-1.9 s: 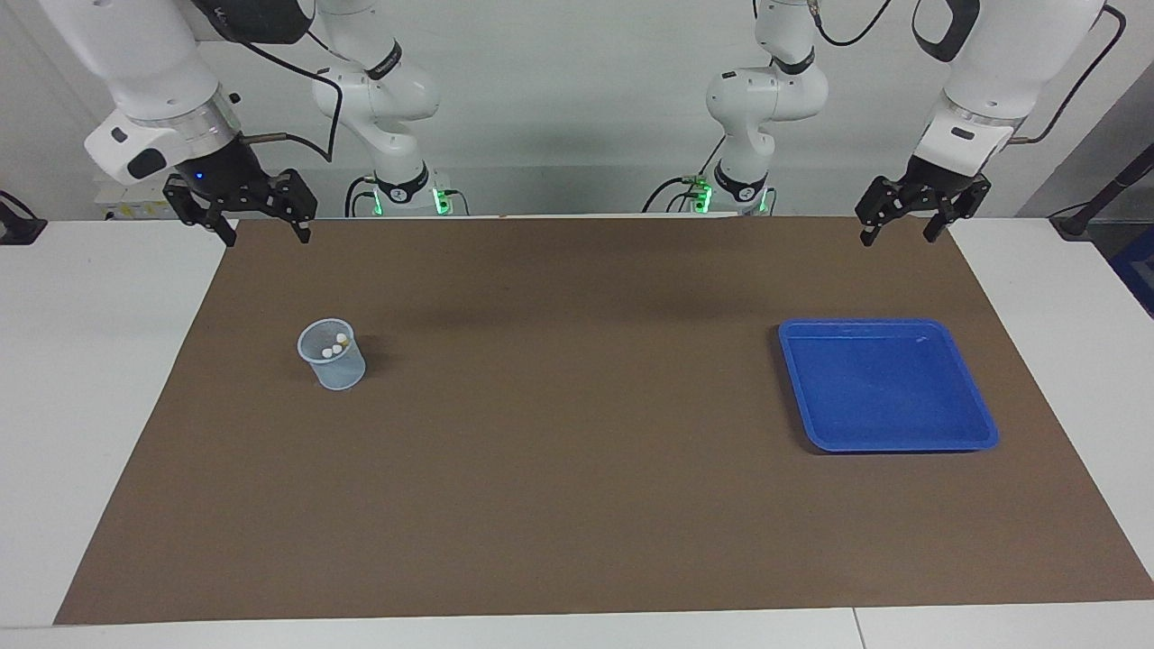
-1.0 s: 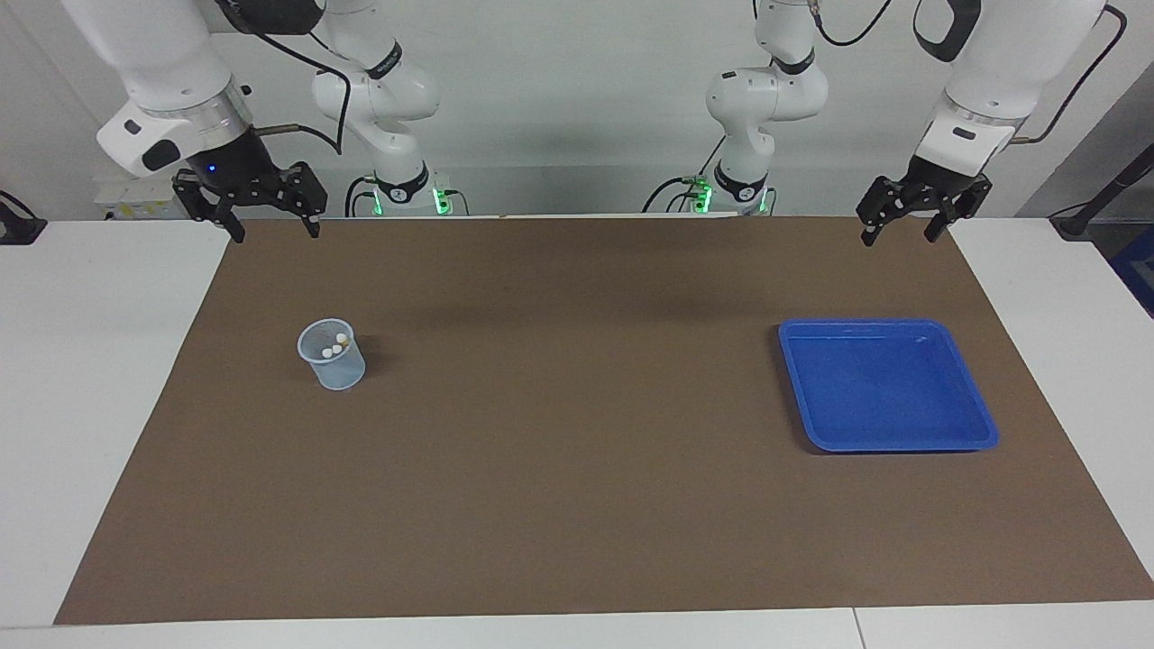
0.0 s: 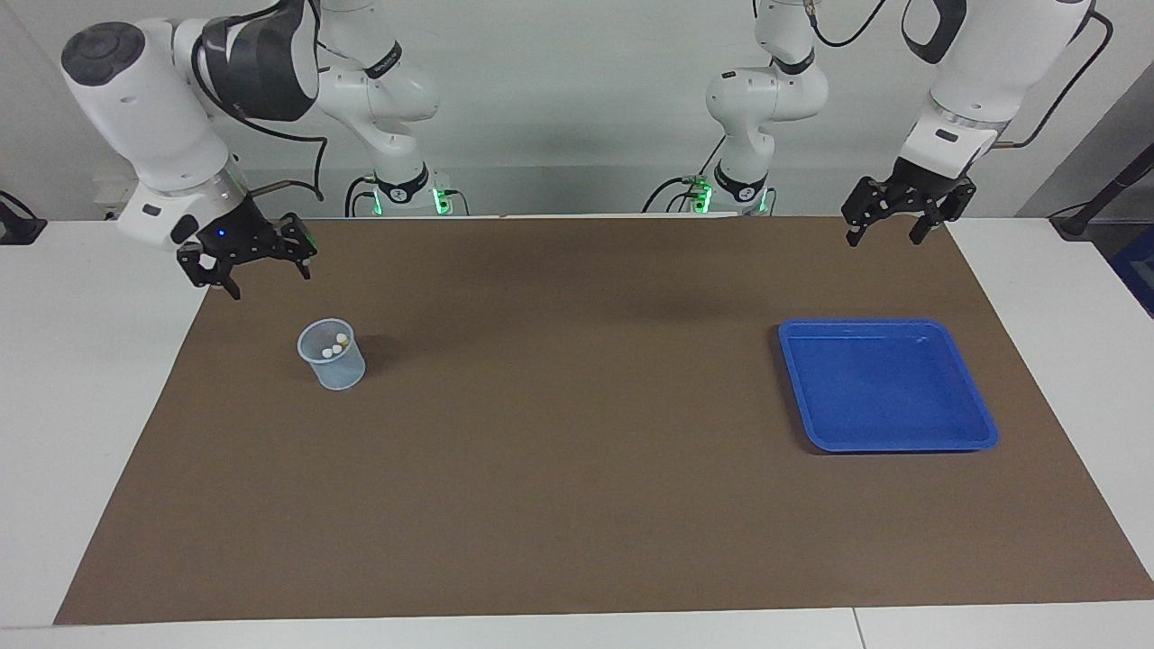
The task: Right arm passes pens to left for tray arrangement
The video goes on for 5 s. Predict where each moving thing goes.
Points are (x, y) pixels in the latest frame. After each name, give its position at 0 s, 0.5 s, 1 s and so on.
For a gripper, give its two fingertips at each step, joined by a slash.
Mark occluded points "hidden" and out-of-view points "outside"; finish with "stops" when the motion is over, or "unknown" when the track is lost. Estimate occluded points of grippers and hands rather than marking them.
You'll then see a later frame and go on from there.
yellow pen: (341, 355) (341, 355) (341, 355) (341, 355) (341, 355) (341, 355) (341, 355) (341, 355) (341, 355) (339, 354) (326, 316)
robot's left gripper: (856, 241)/(915, 238) (848, 238)/(895, 238) (804, 247)/(825, 241) (787, 247)/(804, 239) (757, 257)/(757, 243) (732, 271)/(723, 251) (735, 272)/(724, 251) (744, 275)/(731, 252) (741, 274)/(729, 252) (752, 273)/(749, 257) (756, 271)/(756, 257)
robot's right gripper: (238, 291)/(303, 273) (265, 316)/(319, 299) (313, 325)/(353, 316) (330, 338)/(364, 333) (333, 339)/(366, 336) (339, 342)/(360, 340) (329, 348)/(364, 345) (330, 351)/(351, 349) (331, 354)/(343, 353) (329, 354)/(340, 352) (314, 314)/(325, 310)

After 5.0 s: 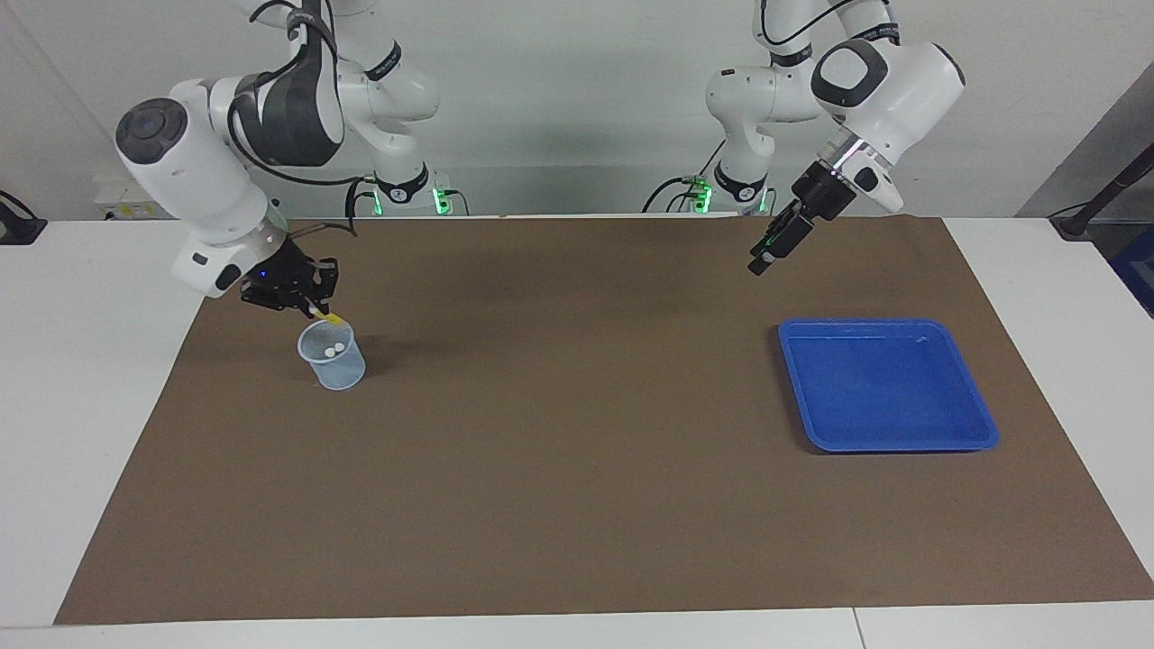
yellow pen: (326, 315) (332, 288) (452, 259) (583, 253) (638, 252) (645, 252) (646, 251) (646, 251) (642, 250) (649, 248) (690, 247)
robot's left gripper: (756, 271)/(756, 257) (745, 273)/(746, 255) (718, 267)/(716, 245) (686, 262)/(669, 236) (667, 260)/(642, 234) (659, 260)/(634, 236) (651, 260)/(637, 248) (649, 260)/(644, 254) (641, 257)/(636, 252) (637, 256)/(635, 251) (688, 257)/(690, 253)
robot's right gripper: (314, 314)/(325, 310) (341, 265)/(353, 261) (438, 253)/(449, 249) (562, 241)/(573, 238) (617, 243)/(626, 241) (622, 243)/(631, 241) (622, 242)/(631, 240) (622, 242)/(631, 241) (610, 243)/(637, 237) (540, 257)/(591, 247) (408, 295)/(465, 275)

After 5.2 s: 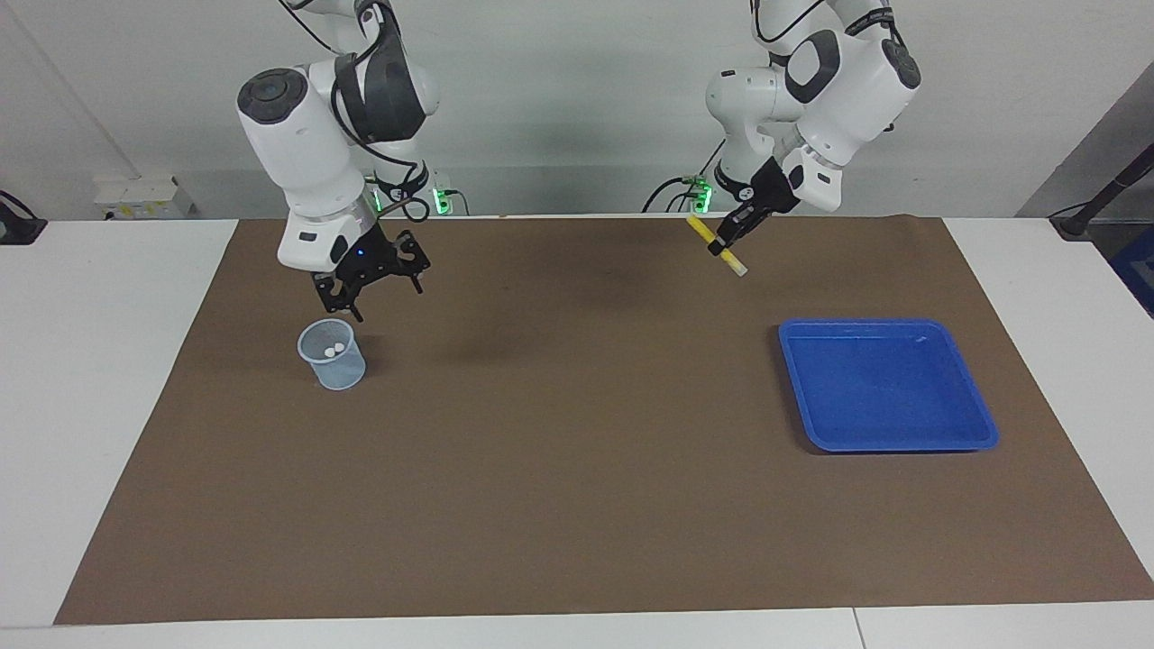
yellow pen: (718, 247) (760, 245) (806, 257) (818, 286) (822, 321) (824, 348) (826, 364) stops
robot's left gripper: (713, 253)/(717, 250) (764, 251)/(771, 249) (807, 260)/(816, 259) (812, 297)/(821, 297) (817, 327)/(826, 327) (817, 358)/(826, 358) (824, 375)/(832, 374) (822, 377)/(834, 377) (811, 378)/(843, 377) (819, 372)/(861, 369) (814, 355)/(857, 353)
robot's right gripper: (363, 317)/(418, 291) (346, 356)/(387, 328) (339, 357)/(378, 332) (336, 356)/(371, 336) (337, 354)/(366, 337) (319, 352)/(350, 336) (307, 341)/(343, 323) (300, 340)/(335, 321) (283, 341)/(329, 317) (296, 345)/(332, 325) (288, 345)/(321, 327)

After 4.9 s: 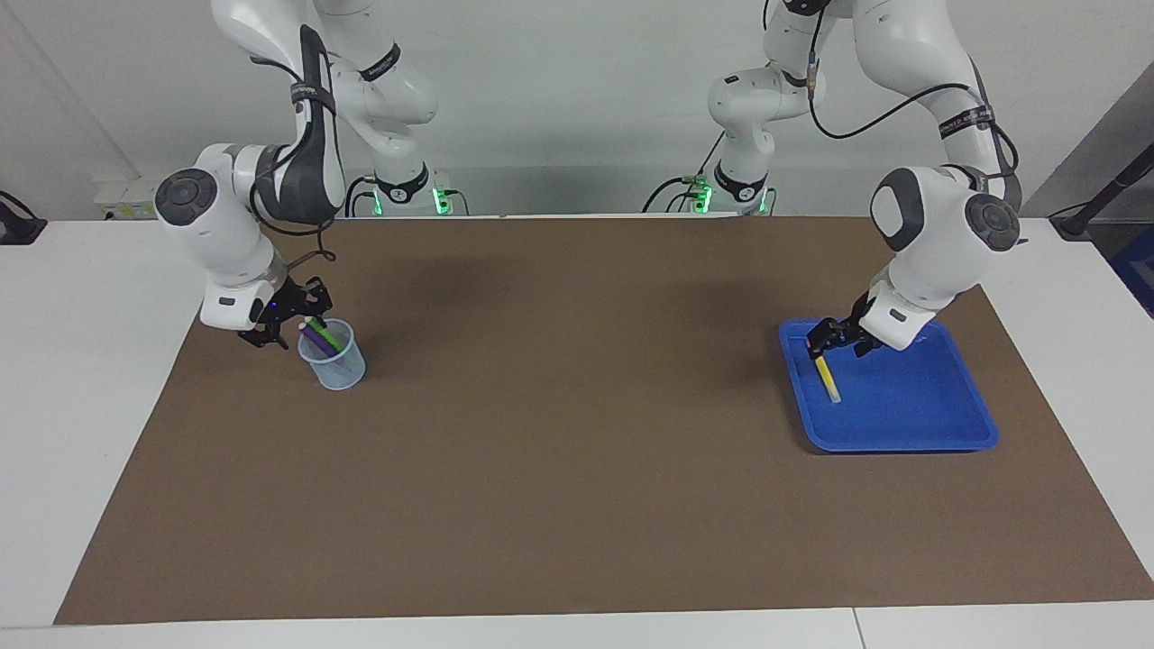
green pen: (334, 344) (332, 344) (328, 346) (321, 347) (327, 337) (328, 305) (376, 280) (498, 273) (603, 280) (652, 284) (660, 287)
robot's left gripper: (815, 357)/(858, 354) (816, 344)/(862, 340) (798, 341)/(844, 333) (795, 341)/(840, 333) (792, 341)/(836, 332) (782, 329)/(821, 317) (768, 326)/(797, 307) (768, 314)/(798, 295) (748, 299)/(765, 273) (715, 317)/(710, 283) (690, 313)/(686, 279)
robot's right gripper: (287, 345)/(322, 326) (291, 344)/(319, 329) (295, 341)/(312, 332) (297, 337)/(307, 332) (307, 324)/(316, 318) (293, 284)/(304, 278) (340, 259)/(350, 252) (471, 248)/(481, 241) (581, 253)/(591, 248) (637, 253)/(647, 249) (638, 260)/(648, 256)

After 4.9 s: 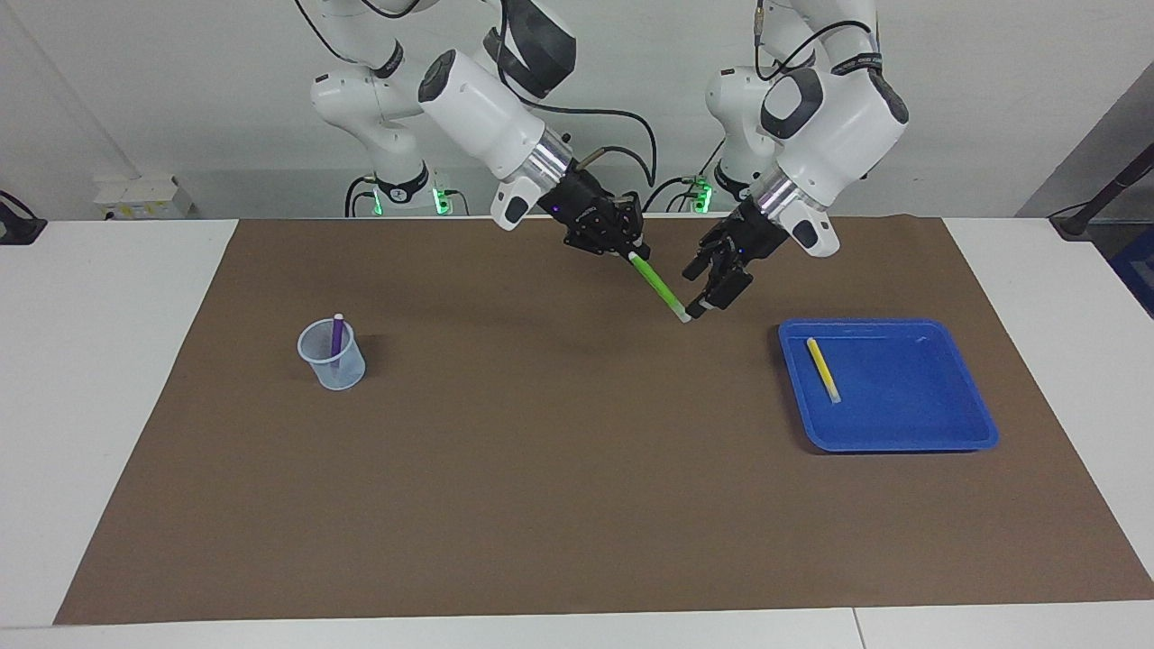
green pen: (660, 287) (660, 287) (658, 287) (655, 283) (661, 270) (705, 262) (771, 262) (841, 270) (868, 305) (871, 336) (871, 359)
robot's left gripper: (693, 314)/(688, 280) (669, 311)/(663, 279) (662, 303)/(661, 296) (659, 300)/(658, 293) (657, 289)/(658, 283) (701, 278)/(705, 274) (769, 276)/(776, 275) (836, 281)/(845, 281) (861, 316)/(871, 316) (866, 348)/(875, 348) (866, 373)/(875, 373)
robot's right gripper: (639, 260)/(648, 256) (638, 260)/(648, 256) (639, 260)/(647, 256) (642, 256)/(646, 255) (601, 265)/(640, 250) (492, 286)/(544, 265) (362, 324)/(406, 297) (325, 331)/(360, 313) (328, 323)/(356, 319) stops

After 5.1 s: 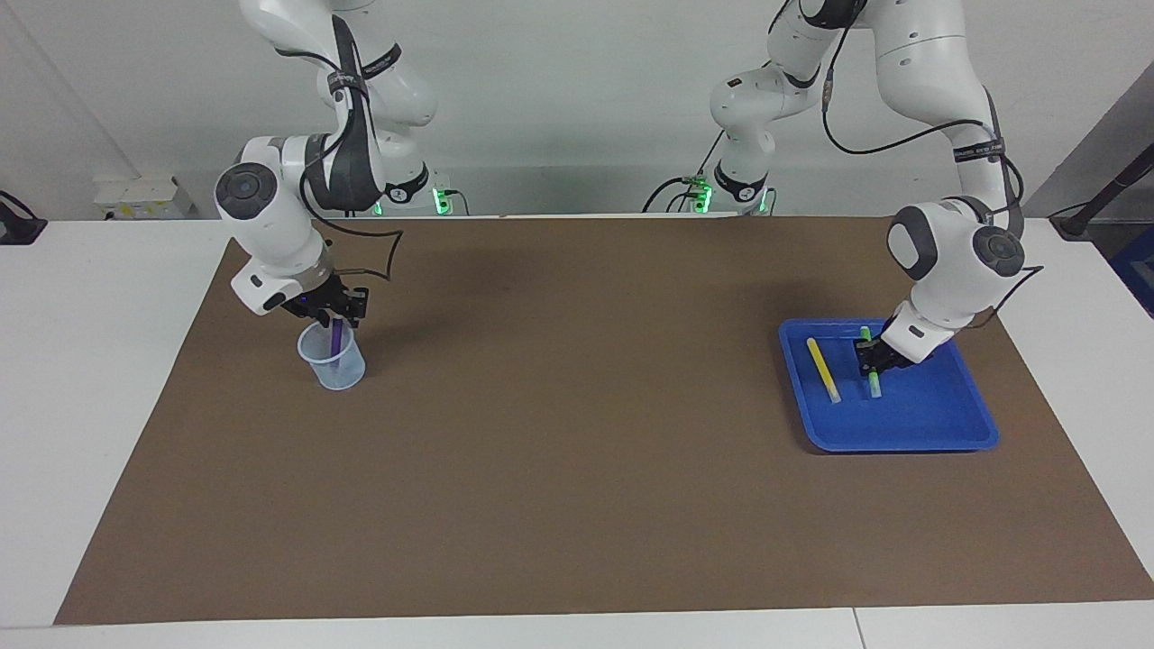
purple pen: (335, 348) (335, 348) (335, 348) (335, 348) (329, 343) (314, 303) (433, 297) (545, 294) (612, 276) (674, 261) (676, 260)
robot's left gripper: (866, 374)/(875, 374) (860, 383)/(873, 384) (849, 377)/(887, 378) (843, 372)/(890, 371) (839, 356)/(884, 353) (823, 328)/(865, 321) (817, 306)/(845, 290) (794, 287)/(799, 258) (762, 307)/(748, 271) (743, 306)/(723, 267) (715, 294)/(695, 257)
robot's right gripper: (329, 324)/(356, 324) (321, 325)/(347, 324) (324, 325)/(346, 324) (327, 325)/(337, 324) (312, 324)/(322, 321) (293, 279)/(305, 275) (411, 270)/(421, 265) (544, 261)/(553, 257) (617, 236)/(623, 233) (651, 228)/(657, 225) (655, 222)/(662, 219)

